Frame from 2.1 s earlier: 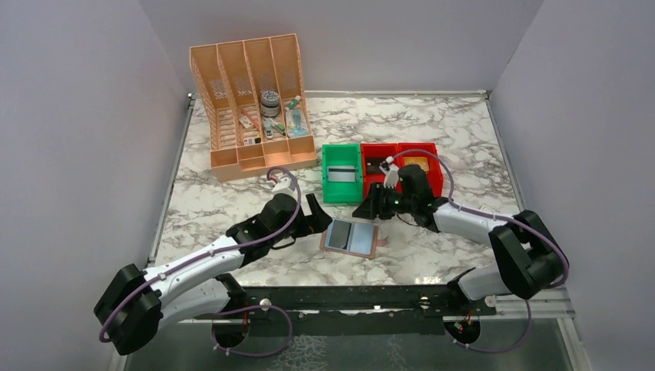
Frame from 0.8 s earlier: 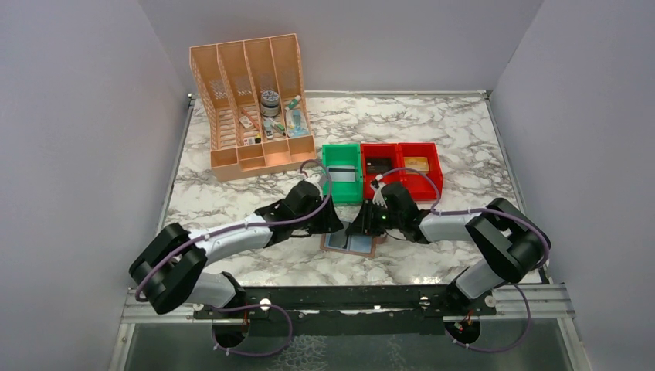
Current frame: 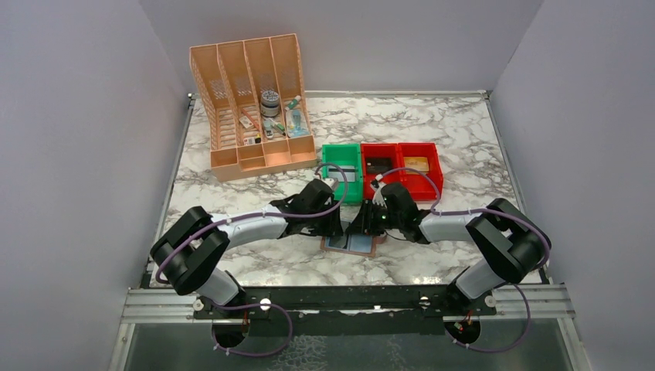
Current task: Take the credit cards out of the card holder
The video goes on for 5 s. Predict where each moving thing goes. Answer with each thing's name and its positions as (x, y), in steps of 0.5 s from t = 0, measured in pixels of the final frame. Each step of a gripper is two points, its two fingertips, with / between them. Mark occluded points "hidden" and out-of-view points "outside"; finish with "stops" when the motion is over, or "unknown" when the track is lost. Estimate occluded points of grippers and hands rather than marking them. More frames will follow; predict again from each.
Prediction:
black credit card: (339, 235) (341, 235) (343, 235) (343, 235) (343, 235) (345, 236) (348, 237) stops

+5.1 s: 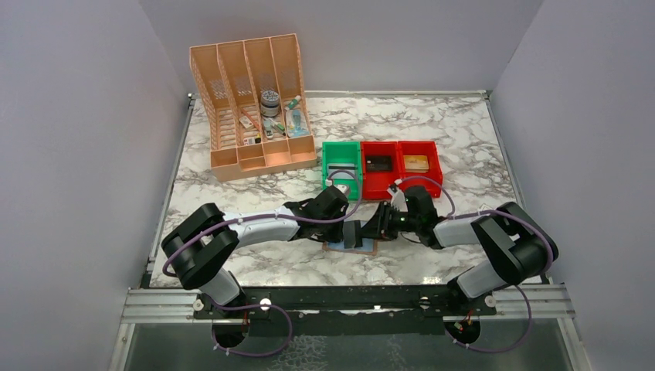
robot's left gripper: (341, 238)/(343, 239) (341, 238)/(343, 239) (339, 238)/(344, 239) (340, 227)/(353, 230) (348, 231)/(353, 232) (346, 238)/(348, 238) stops

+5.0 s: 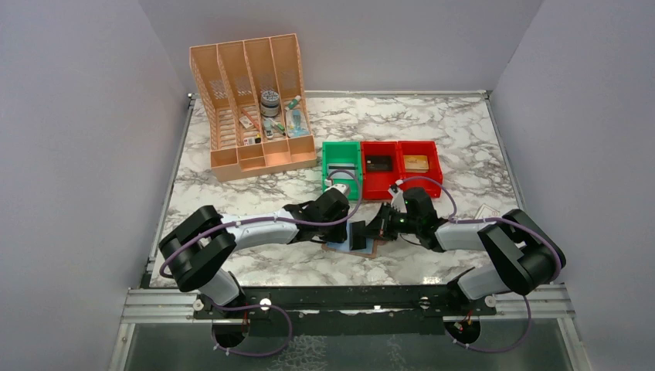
black credit card: (357, 236) (358, 236) (357, 236) (358, 236) (360, 237) (365, 229) (367, 232) (367, 233) (366, 234) (369, 233) (378, 219)
robot's left gripper: (341, 236)/(347, 237) (332, 233)/(346, 236) (345, 237)/(349, 237) (352, 238)/(352, 238) (344, 238)/(344, 238) (340, 237)/(340, 237) (329, 231)/(348, 234) (336, 235)/(346, 237) (351, 239)/(351, 239) (344, 236)/(344, 236) (327, 233)/(344, 234)
robot's right gripper: (360, 234)/(360, 234) (360, 234)/(360, 234) (360, 234)/(360, 234) (360, 235)/(360, 235) (362, 235)/(363, 235) (367, 227)/(367, 227) (370, 232)/(370, 232) (370, 232)/(370, 232) (369, 232)/(369, 232) (371, 232)/(371, 232) (379, 217)/(379, 217)

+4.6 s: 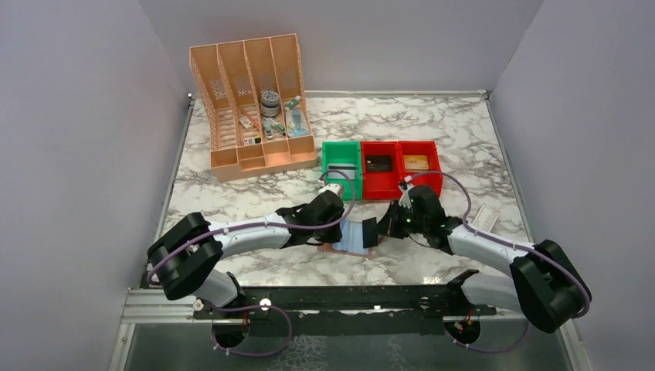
black credit card: (369, 233) (380, 215) (396, 189) (409, 150) (379, 161) hidden hidden hidden hidden (379, 164) (379, 164)
robot's left gripper: (341, 236)/(341, 236) (326, 231)/(344, 233) (324, 224)/(348, 226) (307, 218)/(334, 217) (300, 218)/(327, 216) (301, 220)/(328, 218) (299, 217)/(327, 215) (299, 218)/(326, 215) (300, 218)/(327, 216) (308, 223)/(334, 222) (316, 231)/(338, 232)
robot's right gripper: (372, 230)/(372, 230) (382, 213)/(382, 213) (399, 186)/(399, 186) (410, 150)/(410, 150) (387, 159)/(387, 159) (383, 160)/(383, 160) (377, 154)/(377, 154) (377, 161)/(377, 158) (375, 164)/(379, 152) (371, 155)/(393, 148) (358, 225)/(367, 226)

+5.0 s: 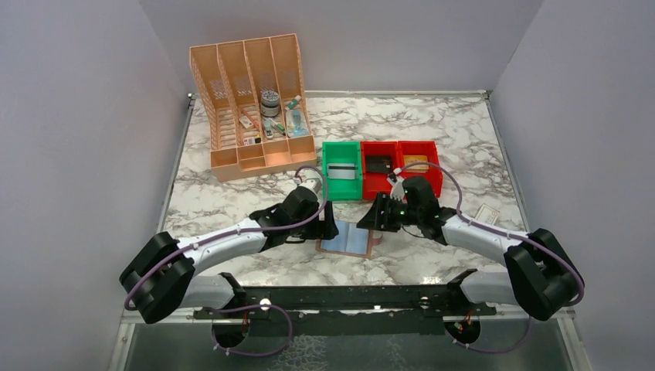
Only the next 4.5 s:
brown card holder with blue sleeves: (345, 238) (345, 238) (347, 238) (354, 237) (352, 237) (349, 238) (351, 238) (362, 234) stops
robot's left gripper: (316, 231)/(338, 232) (320, 236)/(337, 237) (330, 237)/(335, 237) (339, 238)/(339, 238) (341, 239)/(341, 239) (336, 237)/(336, 237) (343, 238)/(343, 238) (311, 217)/(340, 221) (276, 177)/(307, 175) (236, 145)/(271, 138)
robot's right gripper: (358, 225)/(367, 227) (363, 234)/(369, 236) (356, 235)/(356, 235) (350, 232)/(350, 232) (354, 233)/(354, 233) (365, 235)/(365, 235) (364, 235)/(364, 235) (376, 196)/(401, 197) (421, 146)/(455, 150) (429, 113)/(462, 116)

